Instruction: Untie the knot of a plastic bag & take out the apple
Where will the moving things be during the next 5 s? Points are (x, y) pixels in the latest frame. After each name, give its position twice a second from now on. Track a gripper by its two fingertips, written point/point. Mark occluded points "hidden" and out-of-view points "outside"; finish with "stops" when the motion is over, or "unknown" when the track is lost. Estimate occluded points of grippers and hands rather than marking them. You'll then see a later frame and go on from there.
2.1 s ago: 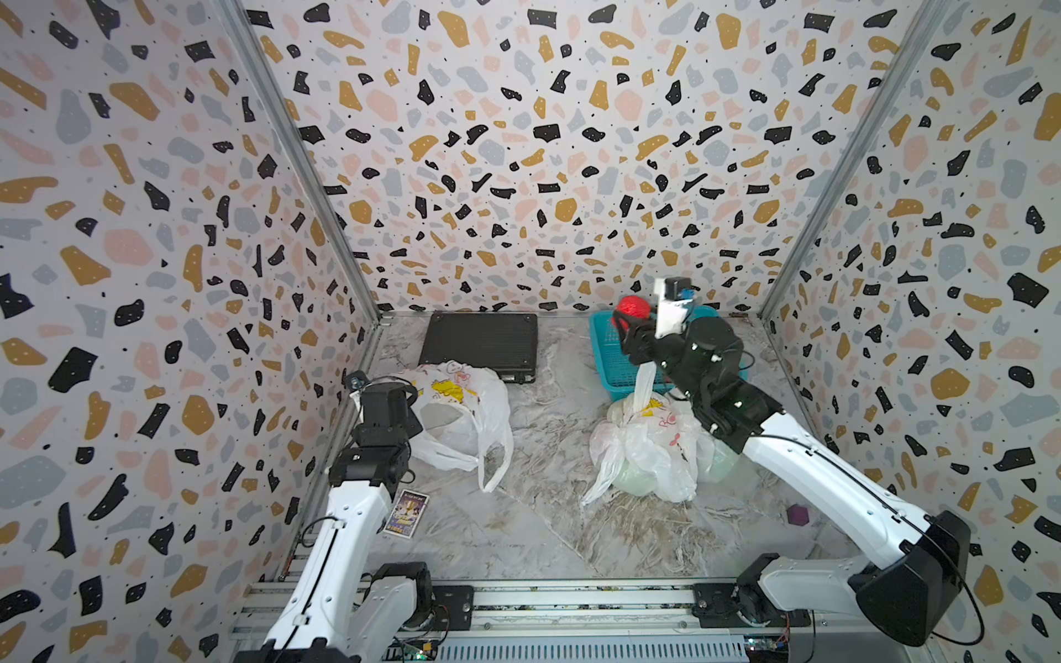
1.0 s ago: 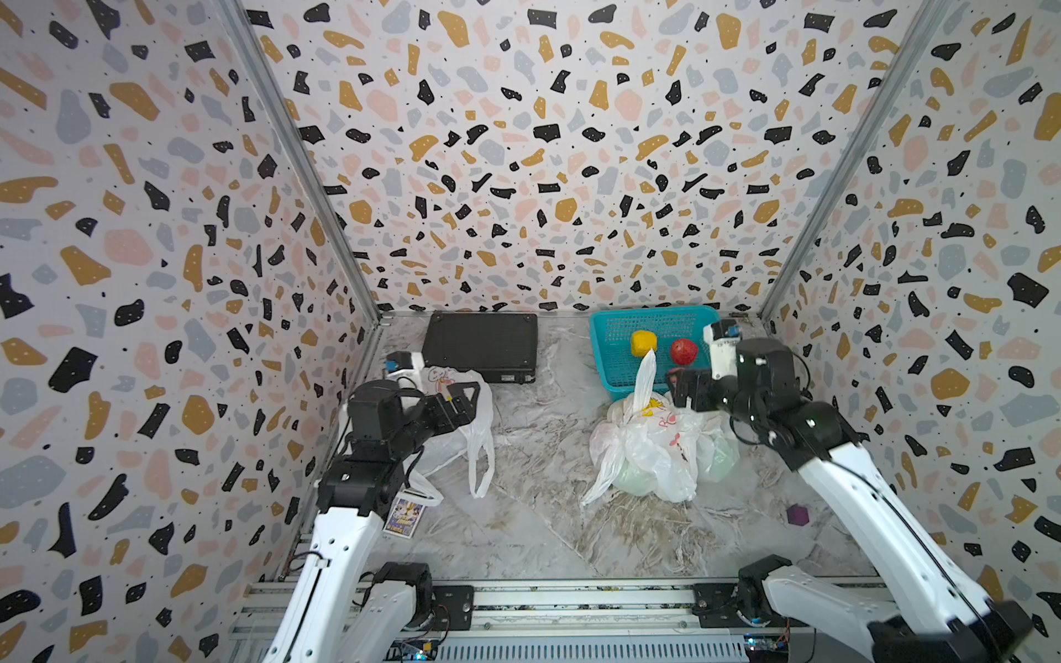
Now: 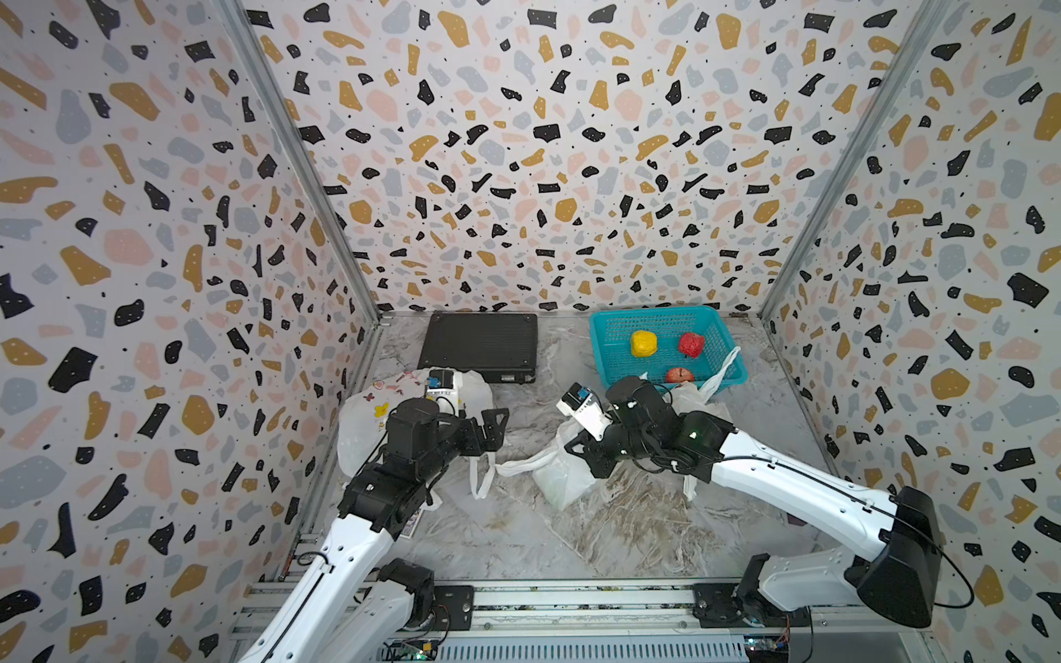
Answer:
white printed plastic bag: (585, 459) (599, 471) (616, 469) (620, 465) (592, 456) (574, 452) (577, 451) (579, 449) (579, 448) (577, 439) (572, 433)
left gripper: (507, 413)/(501, 444) (523, 425)/(515, 454) (585, 469)/(569, 494) (581, 456)/(569, 481) (550, 448)/(541, 475) (512, 450)/(507, 464) (528, 445)/(520, 465) (546, 436)/(535, 464) (560, 424)/(547, 452) (551, 423)/(539, 451) (529, 423)/(521, 446)
right gripper: (567, 448)/(579, 438) (631, 471)/(638, 461) (648, 471)/(652, 461) (625, 458)/(634, 446) (618, 446)/(623, 434) (629, 433)/(636, 426) (601, 433)/(609, 423) (594, 427)/(602, 419) (595, 426)/(603, 416) (604, 411)/(612, 402) (622, 386)/(628, 381)

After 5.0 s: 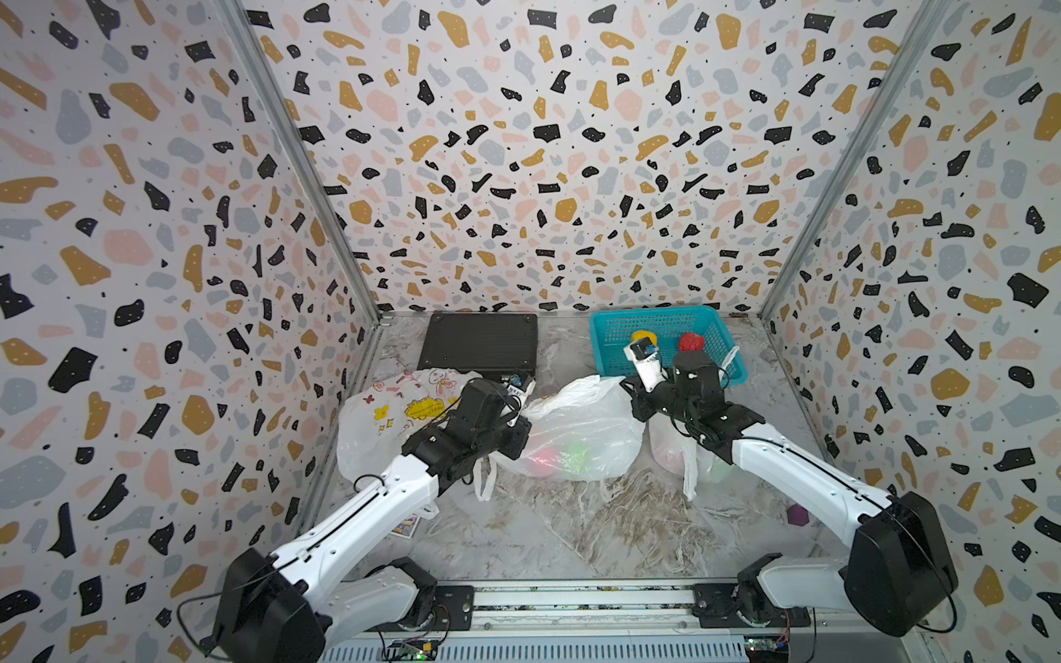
white printed plastic bag: (411, 428) (411, 428) (385, 429) stops
white printed plastic bag: (572, 433) (569, 418) (564, 416) (557, 417) (547, 416) (544, 414) (543, 412) (541, 412) (538, 412) (538, 423) (534, 422)
left gripper: (529, 423)/(521, 446) (511, 398)/(506, 413) (514, 444)/(506, 466) (503, 422)/(499, 452) (499, 410)/(497, 427) (506, 407)/(503, 422) (514, 405)/(510, 422) (510, 400)/(505, 418) (497, 394)/(494, 411) (495, 405)/(493, 420) (501, 406)/(497, 420)
right gripper: (622, 386)/(628, 381) (643, 366)/(648, 360) (648, 411)/(655, 399) (586, 429)/(598, 415) (556, 418)/(568, 406) (550, 414)/(559, 403) (547, 414)/(554, 403) (559, 417)/(566, 406) (581, 421)/(590, 411) (580, 436)/(590, 426) (567, 430)/(575, 421)

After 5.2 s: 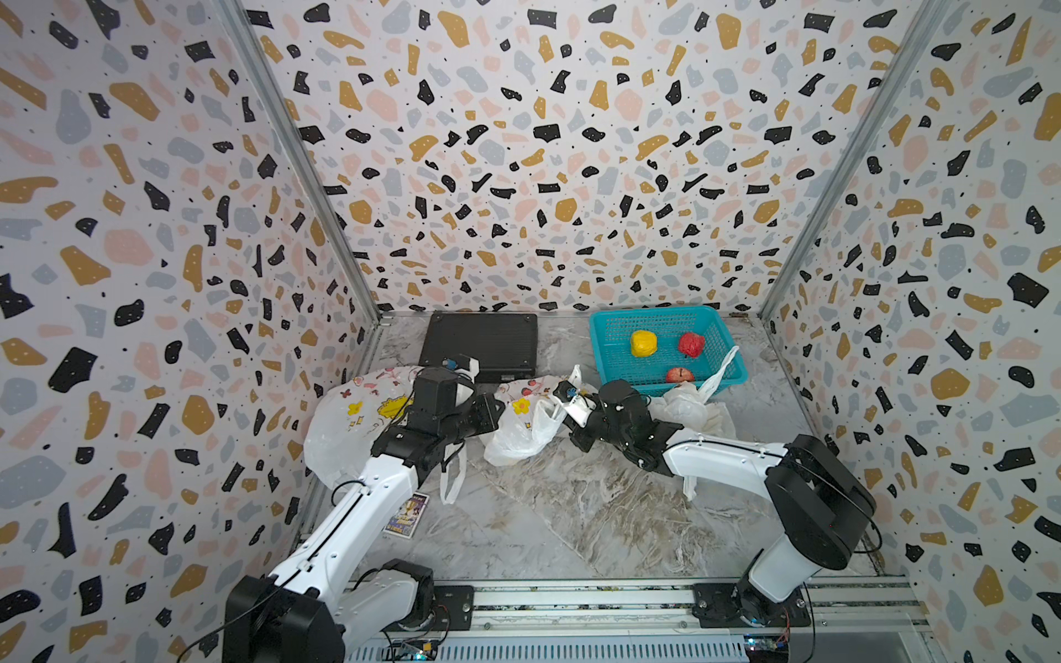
white printed plastic bag: (532, 419) (536, 423) (544, 426) (549, 423) (550, 434) (549, 429) (549, 418) stops
right gripper: (562, 424)/(569, 416) (585, 448)/(593, 440) (605, 444)/(612, 437) (604, 439)/(611, 428) (587, 484)/(594, 464) (575, 450)/(588, 439) (559, 423)/(569, 413) (563, 445)/(572, 431) (577, 457)/(589, 446) (576, 445)/(589, 436) (573, 432)/(585, 423)

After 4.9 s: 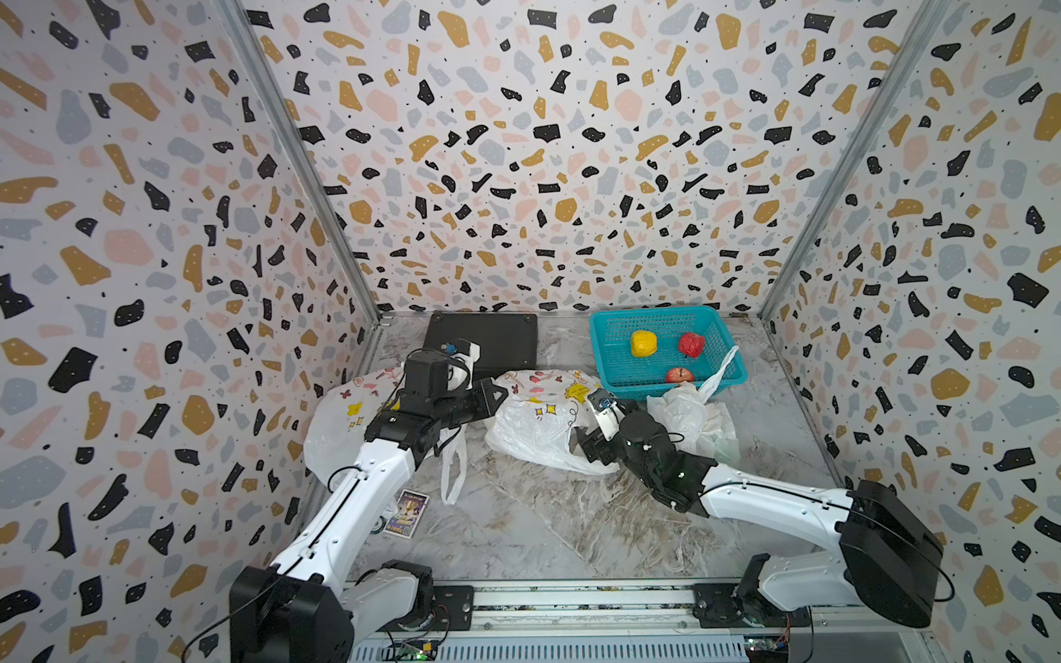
right gripper: (575, 436)/(589, 428) (562, 416)/(572, 404) (575, 469)/(587, 448) (577, 467)/(589, 450) (576, 464)/(588, 451) (565, 454)/(577, 442) (554, 445)/(566, 433) (548, 443)/(560, 431) (559, 469)/(572, 456) (540, 438)/(554, 428) (539, 428)/(554, 416)

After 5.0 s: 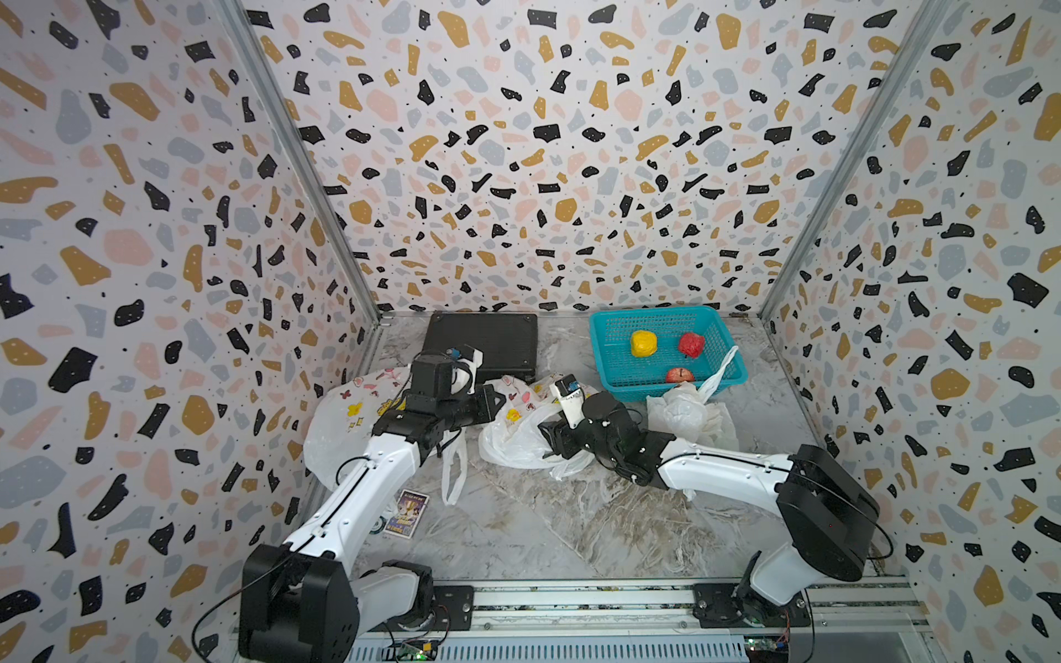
left gripper: (506, 398)/(501, 408) (507, 399)/(502, 408) (505, 398)/(500, 407) (502, 396)/(497, 406) (506, 399)/(501, 407) (508, 399)/(503, 409) (503, 387)/(498, 396) (498, 387)/(494, 397) (497, 401)/(494, 411) (506, 411)/(501, 420) (513, 419)/(508, 428)
right gripper: (539, 428)/(554, 416) (534, 428)/(549, 418) (549, 452)/(562, 440) (564, 476)/(575, 462) (543, 454)/(559, 442) (526, 438)/(542, 426) (535, 436)/(551, 425) (542, 450)/(560, 437) (537, 469)/(557, 451) (528, 460)/(548, 444) (519, 452)/(539, 438)

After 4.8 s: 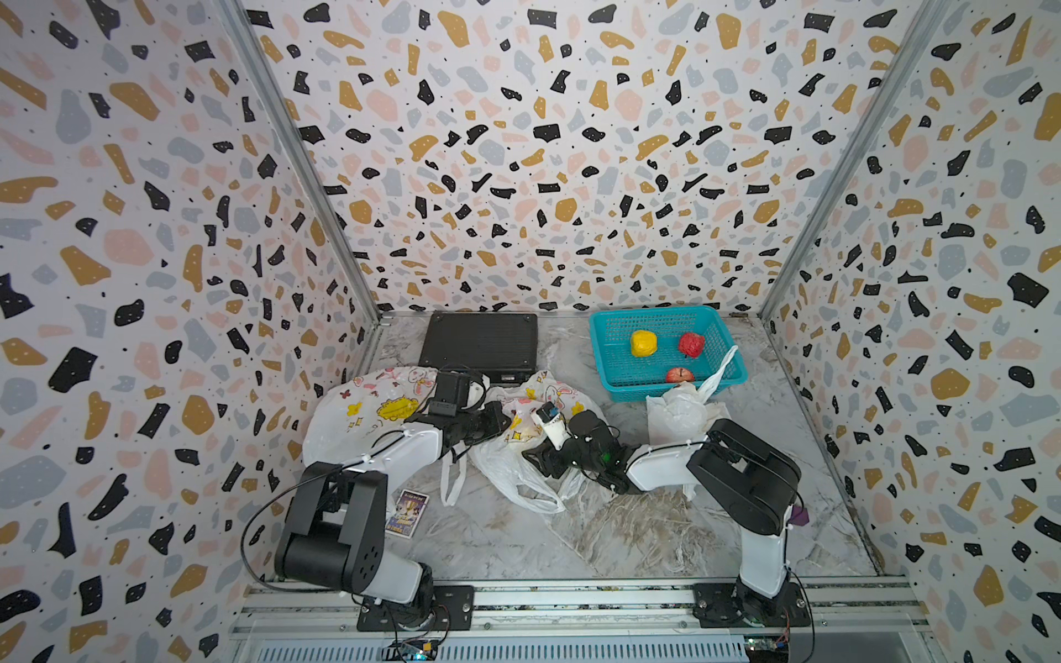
white printed plastic bag: (539, 436) (543, 430) (557, 439) (563, 444) stops
yellow apple: hidden hidden hidden (572, 461) (578, 464) (585, 467) (594, 465) (594, 464) (592, 459) (601, 430) hidden
right gripper: (522, 454)/(542, 439) (515, 449)/(534, 435) (536, 461)/(556, 448) (554, 468)/(575, 452) (564, 474)/(585, 456) (572, 481)/(594, 461) (586, 479)/(604, 458) (587, 478)/(606, 457) (583, 470)/(603, 452) (591, 442)/(613, 424) (624, 376)/(633, 359)

